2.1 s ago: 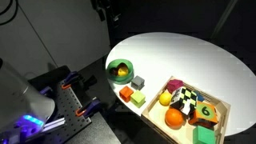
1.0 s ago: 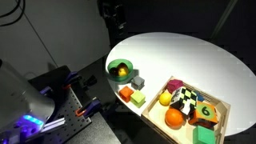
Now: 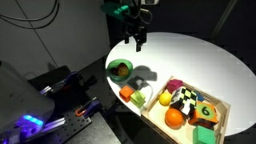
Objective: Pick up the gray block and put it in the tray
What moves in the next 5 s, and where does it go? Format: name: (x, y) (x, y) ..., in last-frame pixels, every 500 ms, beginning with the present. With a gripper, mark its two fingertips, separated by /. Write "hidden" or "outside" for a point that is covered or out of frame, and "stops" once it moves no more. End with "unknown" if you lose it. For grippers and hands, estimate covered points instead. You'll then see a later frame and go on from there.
gripper: (137, 51)/(127, 44) (144, 58)/(133, 50) (145, 59)/(134, 51) (146, 60)/(135, 52) (150, 66)/(139, 58) (153, 74)/(143, 66) (152, 79)/(142, 71) (149, 83)/(139, 74) (147, 85)/(137, 77) (145, 86)/(134, 78) (143, 86)/(136, 80)

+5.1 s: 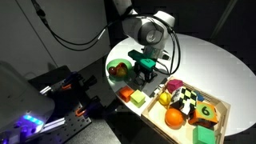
gray block: (138, 83) (144, 81) (149, 81) (155, 86) (159, 97) (164, 109) stops
orange fruit: (174, 117) (174, 117) (174, 117) (175, 118) (177, 121) (180, 124) (179, 125) (177, 125) (176, 125) stops
gripper: (143, 86)/(137, 80) (148, 83)/(141, 77) (154, 82)/(148, 76) (161, 87)/(154, 80) (167, 96)/(159, 87) (171, 98)/(158, 83) (164, 87)/(152, 74) (156, 76)/(144, 66) (145, 67)/(133, 59) (133, 67)/(123, 59) (123, 66)/(114, 59)

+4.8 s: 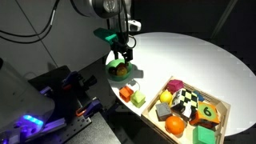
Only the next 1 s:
gripper: (126, 67)/(117, 60) (120, 62)/(110, 56) (116, 55)/(107, 49)

